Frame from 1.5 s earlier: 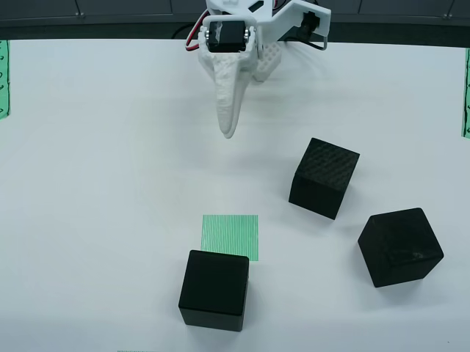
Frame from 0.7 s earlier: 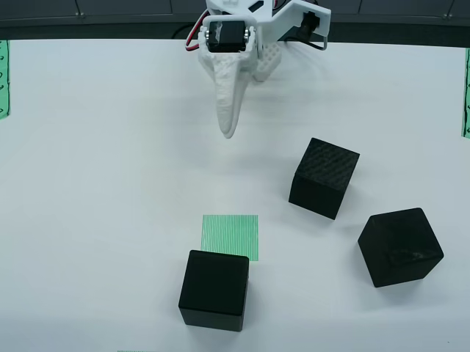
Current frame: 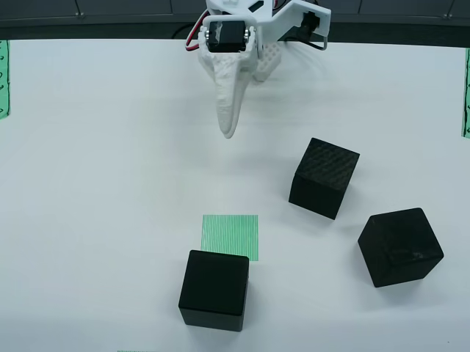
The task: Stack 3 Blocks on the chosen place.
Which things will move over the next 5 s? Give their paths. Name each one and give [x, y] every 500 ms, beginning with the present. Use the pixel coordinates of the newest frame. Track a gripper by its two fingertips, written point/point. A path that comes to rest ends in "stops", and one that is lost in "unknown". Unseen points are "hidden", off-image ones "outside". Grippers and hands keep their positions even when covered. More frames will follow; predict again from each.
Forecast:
black cube: [214, 290] [214, 290] [214, 290] [214, 290] [214, 290] [214, 289] [215, 289] [215, 288] [215, 293] [216, 298] [216, 301]
gripper: [226, 140]/[226, 140] [214, 140]/[214, 140] [172, 148]/[170, 149] [174, 183]/[166, 200] [197, 213]/[192, 253] [204, 240]/[200, 289] [207, 252]/[204, 302] [208, 258]/[205, 309] [212, 261]/[210, 292] [211, 259]/[211, 306] [205, 250]/[206, 299]

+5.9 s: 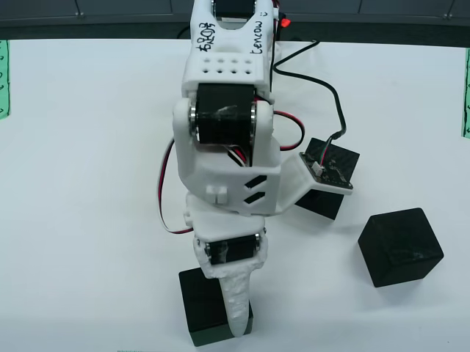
black cube: [217, 301] [209, 275] [201, 249] [210, 228] [229, 223] [231, 224] [231, 227] stops
gripper: [223, 273]/[235, 328] [223, 275]/[233, 318] [207, 233]/[209, 273] [225, 202]/[223, 240] [239, 198]/[235, 236] [246, 200]/[245, 237] [246, 203]/[244, 243] [246, 202]/[243, 246] [241, 199]/[238, 246] [286, 179]/[316, 219] [369, 200]/[405, 244]

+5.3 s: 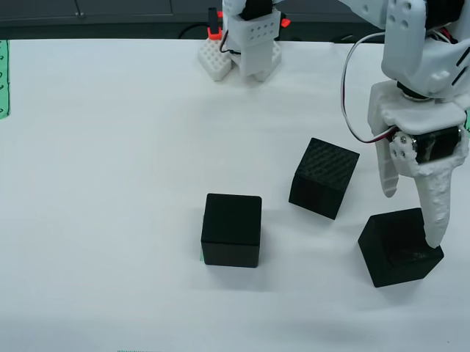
black cube: [400, 246] [400, 246] [400, 245] [397, 243] [380, 234] [333, 216] [265, 200] [233, 192] [232, 194] [232, 195] [231, 197]
gripper: [394, 198]/[427, 242] [388, 213]/[418, 259] [385, 220]/[414, 267] [382, 222]/[404, 260] [366, 208]/[386, 245] [316, 189]/[332, 224] [252, 174]/[259, 208] [219, 167]/[221, 200] [220, 172]/[222, 206] [219, 172]/[221, 209] [219, 173]/[221, 223]

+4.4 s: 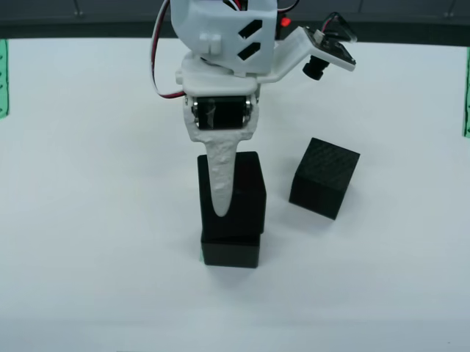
textured black cube: [324, 177] [324, 177] [324, 177] [324, 177] [324, 177] [324, 177] [323, 177] [333, 165] [337, 147] [308, 117] [276, 96]
gripper: [219, 172]/[221, 207] [220, 173]/[222, 221] [214, 174]/[221, 223] [243, 150]/[284, 186] [293, 131]/[362, 152] [300, 158]/[365, 181] [301, 169]/[348, 187] [303, 154]/[341, 174] [322, 130]/[367, 145] [317, 91]/[373, 87] [223, 93]/[286, 92]

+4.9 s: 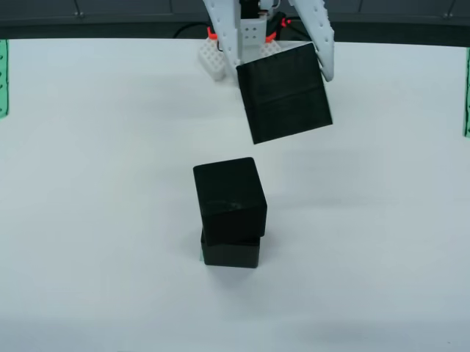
textured black cube: [284, 92] [243, 111] [210, 124] [212, 129] [209, 145] [209, 152] [211, 152] [213, 154] [215, 156] stops
gripper: [246, 93]/[308, 89] [178, 120]/[240, 124] [173, 116]/[234, 121] [170, 122]/[229, 129] [168, 139]/[228, 145] [170, 145]/[228, 151] [171, 142]/[229, 149] [170, 140]/[235, 148] [170, 139]/[234, 147] [173, 129]/[240, 136] [183, 59]/[227, 61]

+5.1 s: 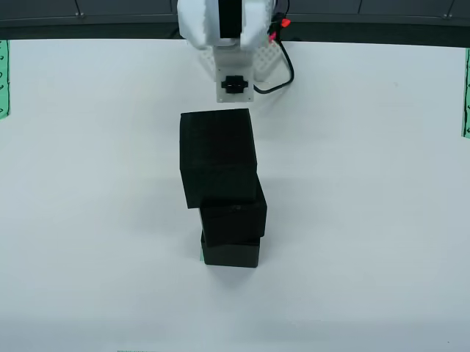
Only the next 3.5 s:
gripper: [201, 45]/[224, 44] [201, 39]/[201, 39] [219, 126]/[219, 126] [225, 137]/[225, 137] [233, 139]/[233, 139] [233, 139]/[233, 139] [225, 139]/[225, 139] [225, 139]/[225, 139]

